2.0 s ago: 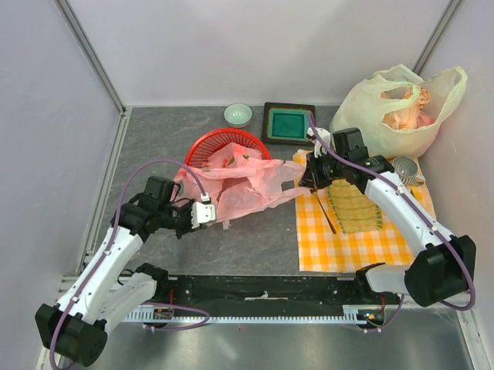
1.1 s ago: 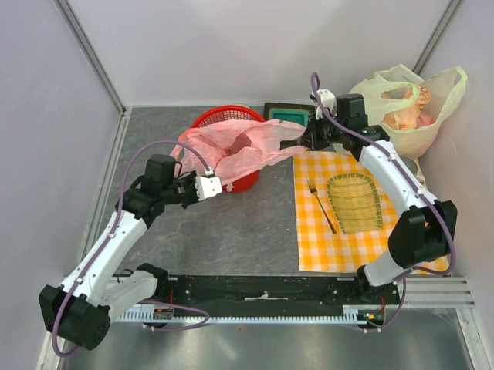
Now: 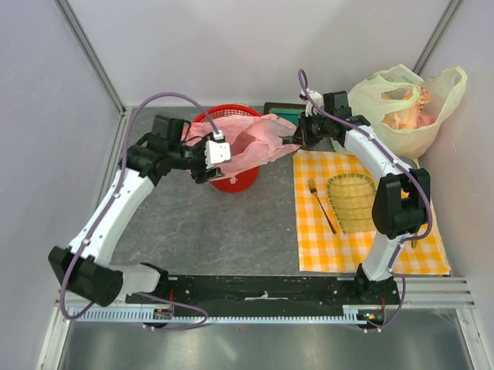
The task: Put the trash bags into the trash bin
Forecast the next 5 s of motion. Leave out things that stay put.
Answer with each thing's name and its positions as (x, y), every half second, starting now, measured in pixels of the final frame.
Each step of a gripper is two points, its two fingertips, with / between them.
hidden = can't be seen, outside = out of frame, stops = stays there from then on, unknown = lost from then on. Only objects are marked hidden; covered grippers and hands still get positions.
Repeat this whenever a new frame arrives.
pink plastic trash bag: (242, 145) (242, 152) (242, 159) (246, 173) (250, 186) (253, 190) (252, 190) (252, 182) (252, 171) (250, 167) (245, 166)
red mesh trash bin: (229, 148) (231, 160) (234, 173) (238, 184) (241, 189) (242, 193) (242, 191) (245, 185) (247, 179) (247, 174) (245, 173)
robot's left gripper: (223, 154)/(225, 174) (228, 171)/(228, 175) (225, 181)/(225, 181) (224, 219)/(223, 219) (223, 221)/(223, 221) (220, 225)/(220, 225) (224, 222)/(224, 222) (232, 219)/(231, 220) (236, 211)/(236, 211) (243, 185)/(243, 208) (197, 136)/(213, 153)
robot's right gripper: (291, 142)/(291, 142) (291, 142)/(291, 142) (291, 155)/(307, 146) (268, 162)/(278, 141) (252, 177)/(254, 172) (272, 143)/(272, 143) (266, 164)/(266, 164) (256, 154)/(259, 150) (269, 137)/(283, 125) (297, 123)/(313, 114) (312, 177)/(326, 172)

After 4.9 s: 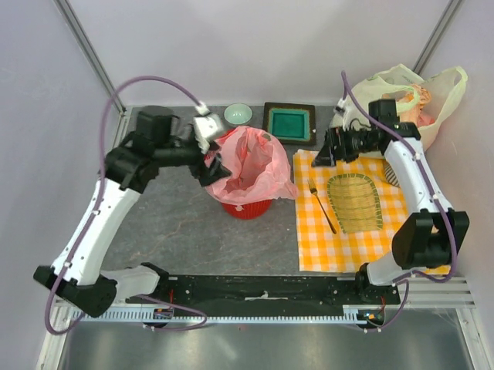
pink plastic trash bag: (245, 166) (245, 166) (245, 166) (245, 163) (252, 166) (242, 168) (233, 170) stops
red mesh trash bin: (245, 173) (245, 173) (245, 173) (246, 172) (253, 173) (244, 173) (235, 173) stops
robot's left gripper: (221, 148)/(232, 172) (175, 149)/(191, 147) (189, 160)/(200, 155) (198, 156)/(198, 156) (204, 168)/(204, 168) (198, 200)/(198, 200) (183, 198)/(183, 198) (149, 173)/(169, 171) (147, 154)/(163, 173) (179, 163)/(183, 184) (192, 178)/(192, 182)
robot's right gripper: (312, 164)/(327, 159) (302, 181)/(316, 182) (290, 191)/(303, 193) (295, 190)/(295, 190) (299, 190)/(299, 190) (283, 191)/(283, 191) (285, 187)/(285, 187) (293, 175)/(310, 169) (303, 159)/(315, 136) (283, 179)/(284, 155) (275, 174)/(275, 168)

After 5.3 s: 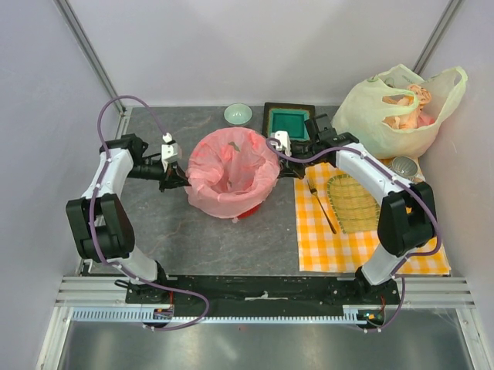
pink plastic trash bag: (232, 173) (234, 175) (235, 176) (235, 176) (235, 176) (236, 177) (235, 177) (235, 179) (235, 189) stops
red mesh trash bin: (234, 173) (235, 174) (236, 176) (236, 176) (237, 176) (237, 176) (236, 177) (236, 177) (237, 182) stops
robot's left gripper: (193, 183)/(193, 183) (198, 191)/(198, 191) (183, 177)/(187, 197) (196, 174)/(197, 184) (201, 190)/(201, 190) (199, 191)/(200, 196) (173, 157)/(179, 176) (197, 177)/(200, 194) (207, 209)/(206, 230) (175, 180)/(180, 201) (199, 178)/(200, 200)
robot's right gripper: (276, 176)/(276, 176) (276, 182)/(276, 182) (293, 192)/(295, 173) (278, 179)/(278, 165) (274, 182)/(274, 182) (277, 187)/(277, 186) (293, 179)/(298, 163) (277, 188)/(281, 179) (274, 161)/(277, 140) (295, 179)/(298, 155) (273, 191)/(274, 171)

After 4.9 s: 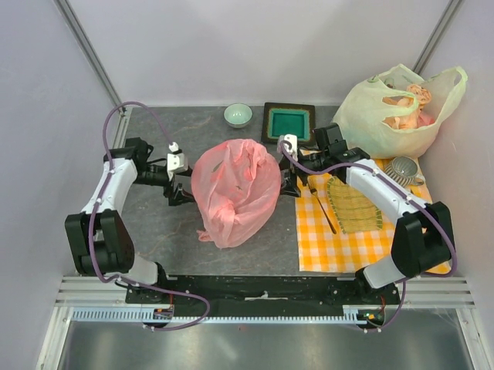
robot's left gripper: (197, 177)/(198, 199) (202, 191)/(203, 200) (199, 202)/(199, 202) (197, 198)/(198, 211) (187, 180)/(191, 201) (201, 190)/(201, 190) (207, 200)/(207, 200) (175, 174)/(180, 190) (235, 119)/(233, 149) (238, 191)/(233, 210) (236, 198)/(233, 217)
robot's right gripper: (275, 192)/(276, 171) (270, 182)/(270, 182) (273, 195)/(273, 195) (277, 194)/(277, 194) (281, 192)/(281, 192) (280, 187)/(280, 187) (278, 186)/(279, 185) (290, 194)/(294, 175) (304, 177)/(314, 159) (315, 164)/(329, 150) (316, 164)/(330, 150)

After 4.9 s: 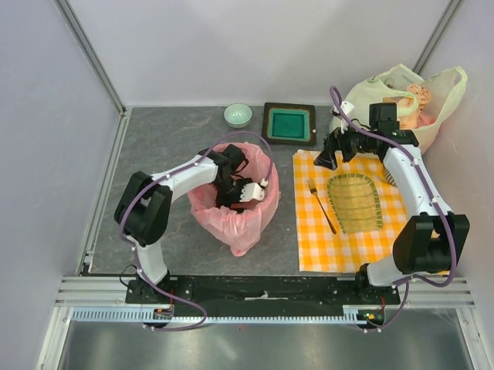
robot's left gripper: (234, 201)/(230, 220) (234, 189)/(230, 209) (229, 181)/(224, 203) (227, 198)/(223, 218) (228, 191)/(224, 211) (237, 151)/(237, 176) (170, 125)/(191, 138) (168, 140)/(188, 145) (169, 139)/(188, 144) (172, 136)/(190, 141) (182, 140)/(196, 147)
robot's right gripper: (315, 162)/(329, 148) (317, 165)/(331, 151) (316, 165)/(329, 151) (316, 165)/(329, 151) (316, 166)/(329, 152) (303, 155)/(316, 139) (231, 166)/(235, 139) (258, 206)/(256, 183) (260, 216)/(256, 195) (249, 202)/(249, 178) (242, 166)/(250, 141)

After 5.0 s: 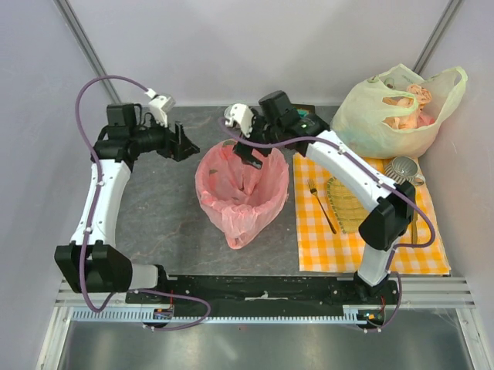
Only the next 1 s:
robot's left gripper: (185, 142)/(200, 149) (194, 125)/(213, 135) (168, 140)/(188, 140)
robot's right gripper: (243, 161)/(252, 137) (284, 125)/(304, 109) (327, 147)/(349, 146)

